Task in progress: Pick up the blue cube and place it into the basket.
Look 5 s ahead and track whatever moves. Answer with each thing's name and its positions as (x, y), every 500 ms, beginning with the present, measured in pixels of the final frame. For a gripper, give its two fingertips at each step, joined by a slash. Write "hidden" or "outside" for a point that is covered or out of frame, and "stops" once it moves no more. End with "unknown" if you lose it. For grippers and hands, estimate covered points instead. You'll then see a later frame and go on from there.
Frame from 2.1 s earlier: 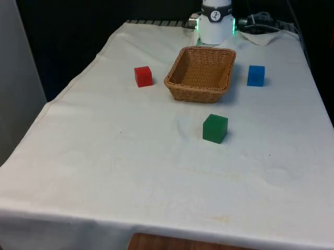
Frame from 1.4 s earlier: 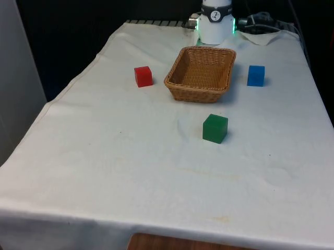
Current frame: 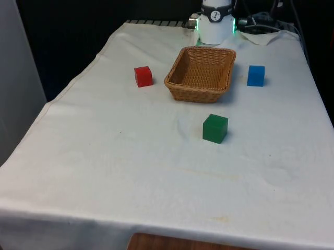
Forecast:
black two-finger gripper: (235, 10)/(270, 17) (244, 20)/(278, 26) (248, 25)/(282, 31) (250, 30)/(283, 35) (255, 39)/(287, 43) (258, 47)/(289, 51) (257, 55)/(289, 58) (251, 60)/(283, 63) (248, 65)/(278, 67) (244, 68)/(274, 70) (243, 70)/(273, 72)

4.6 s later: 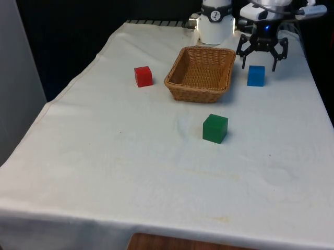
blue cube: (256, 76) (256, 76) (256, 76) (256, 76) (257, 76) (256, 74) (255, 71) (249, 68) (237, 64) (230, 55) (222, 43)
black two-finger gripper: (243, 68)/(273, 71) (243, 70)/(273, 73) (242, 72)/(272, 75) (244, 75)/(270, 78) (247, 77)/(267, 79) (246, 75)/(265, 77) (245, 73)/(265, 75) (239, 70)/(259, 72) (227, 66)/(247, 68) (219, 57)/(240, 60) (212, 45)/(233, 48)

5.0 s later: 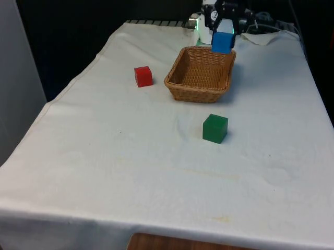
blue cube: (222, 43) (211, 43) (203, 50) (200, 62) (196, 71) (193, 76) stops
black two-finger gripper: (212, 45)/(233, 48) (201, 45)/(221, 49) (193, 51)/(213, 56) (191, 62)/(210, 66) (188, 71)/(206, 76) (185, 74)/(204, 78) (182, 71)/(205, 76) (178, 66)/(206, 73) (173, 59)/(203, 66) (169, 52)/(199, 59) (166, 48)/(197, 56)

